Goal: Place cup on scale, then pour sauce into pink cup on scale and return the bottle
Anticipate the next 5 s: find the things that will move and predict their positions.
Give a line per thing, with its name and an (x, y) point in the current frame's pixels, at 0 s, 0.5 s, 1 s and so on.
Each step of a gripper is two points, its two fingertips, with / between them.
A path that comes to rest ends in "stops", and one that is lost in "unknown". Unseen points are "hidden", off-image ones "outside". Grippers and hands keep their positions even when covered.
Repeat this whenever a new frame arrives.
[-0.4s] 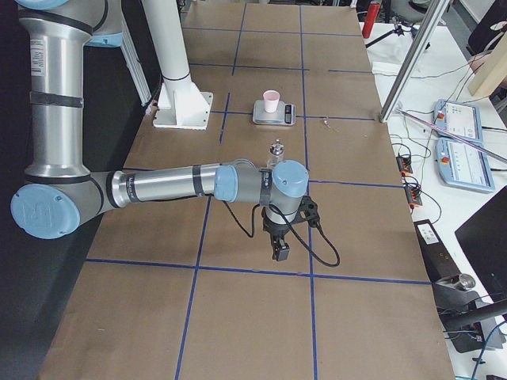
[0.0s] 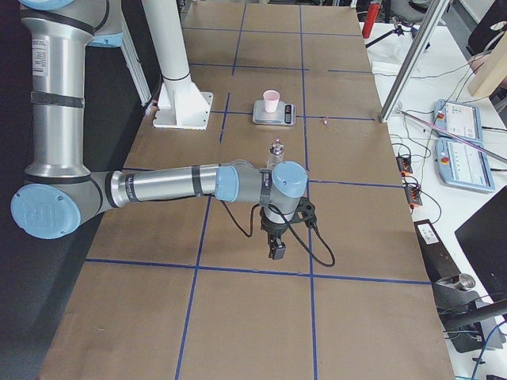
robot's right gripper: (264, 230)/(272, 256) (260, 235)/(269, 260) (257, 239)/(265, 265) (256, 244)/(263, 271) (257, 245)/(264, 272) (257, 244)/(265, 271) (257, 243)/(265, 270) stops

